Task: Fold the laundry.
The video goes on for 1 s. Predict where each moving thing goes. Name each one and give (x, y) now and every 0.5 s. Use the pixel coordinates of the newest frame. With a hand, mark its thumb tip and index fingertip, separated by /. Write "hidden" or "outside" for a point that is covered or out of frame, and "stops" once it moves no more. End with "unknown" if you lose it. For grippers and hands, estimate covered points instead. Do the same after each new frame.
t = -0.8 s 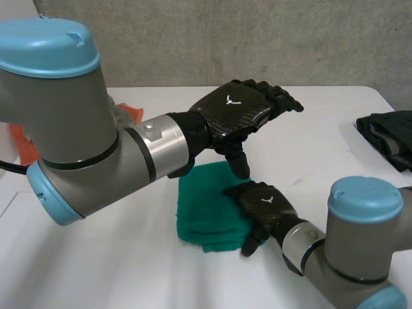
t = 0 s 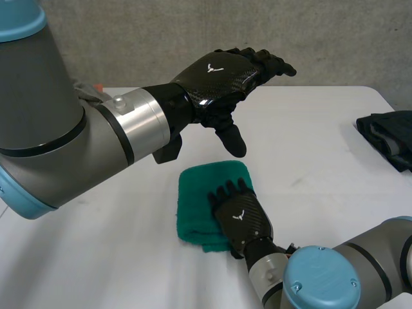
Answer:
folded green towel: (218, 206) (222, 169) (394, 32)
left robot hand: (241, 154)/(294, 73) (237, 151)/(292, 68) (230, 131)/(280, 41)
right robot hand: (235, 254)/(210, 194) (239, 177)/(239, 129) outside

